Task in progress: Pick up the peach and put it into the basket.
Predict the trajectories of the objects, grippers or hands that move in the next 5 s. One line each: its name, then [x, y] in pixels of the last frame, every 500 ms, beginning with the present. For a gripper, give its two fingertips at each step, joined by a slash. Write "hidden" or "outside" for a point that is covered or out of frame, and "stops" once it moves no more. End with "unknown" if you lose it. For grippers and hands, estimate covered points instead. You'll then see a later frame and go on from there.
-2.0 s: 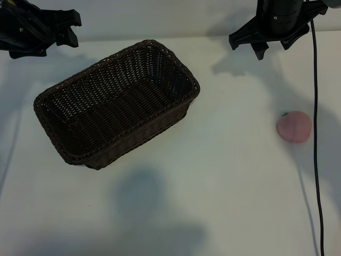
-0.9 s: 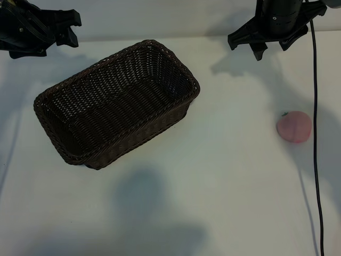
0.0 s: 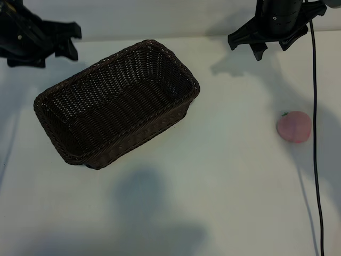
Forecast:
dark brown wicker basket: [117, 104] [117, 104] [117, 104] [117, 104] [117, 104] [118, 103] [127, 98] [135, 93] [143, 89] [154, 89] [163, 91]
robot's left gripper: [47, 62]/[74, 56] [41, 84]/[69, 80] [25, 116]/[55, 108] [21, 137]/[48, 124] [41, 136]/[65, 122] [48, 143]/[71, 131] [60, 132]/[64, 130] [73, 128]/[77, 125] [73, 95]/[77, 94] [81, 90]/[85, 89] [115, 94]/[119, 93]

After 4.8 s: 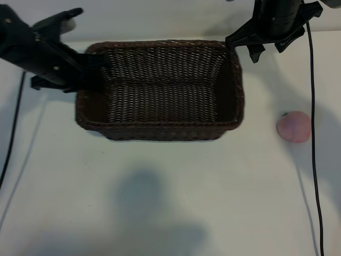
dark brown wicker basket: [160, 90] [167, 93] [174, 96] [181, 100] stops
robot's left gripper: [99, 89]/[102, 88] [120, 101]/[124, 100] [122, 100]/[126, 99] [112, 96]/[134, 89] [92, 68]/[117, 60] [88, 64]/[112, 57] [86, 64]/[110, 57] [86, 64]/[110, 57] [86, 60]/[110, 54] stops
robot's right gripper: [254, 59]/[276, 50] [253, 59]/[276, 50] [253, 59]/[276, 50] [253, 59]/[276, 50] [253, 59]/[276, 50] [253, 59]/[276, 50] [253, 59]/[276, 51] [278, 51]/[301, 48] [286, 77]/[310, 74] [282, 111]/[304, 108] [277, 114]/[298, 112]

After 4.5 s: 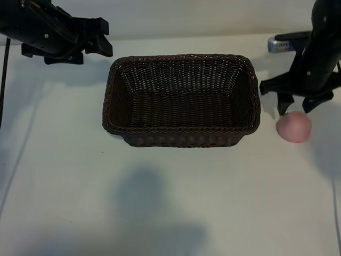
pink peach: [294, 127] [294, 128] [294, 128] [294, 129] [303, 117] [314, 98] [316, 94] [316, 94] [314, 94] [309, 95] [278, 85]
robot's right gripper: [282, 112]/[303, 110] [277, 114]/[299, 112] [289, 117]/[311, 114] [296, 124]/[303, 123] [300, 115]/[302, 115] [316, 83]/[318, 83] [317, 84]/[319, 83] [317, 84]/[319, 84] [316, 84]/[318, 84] [312, 85]/[314, 85] [292, 86]/[294, 86]

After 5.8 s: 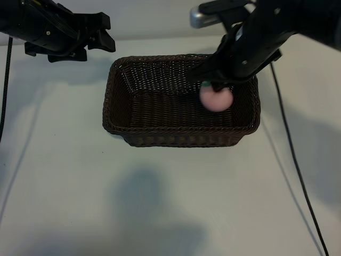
pink peach: [216, 97] [203, 99] [200, 100] [199, 111] [204, 112] stops
robot's right gripper: [214, 86]/[216, 86] [202, 90]/[203, 90] [197, 93]/[199, 92] [189, 99]/[205, 95] [185, 83]/[205, 77] [219, 71]/[240, 65] [245, 66]/[266, 62] [246, 66]/[267, 62] [248, 66]/[269, 62] stops

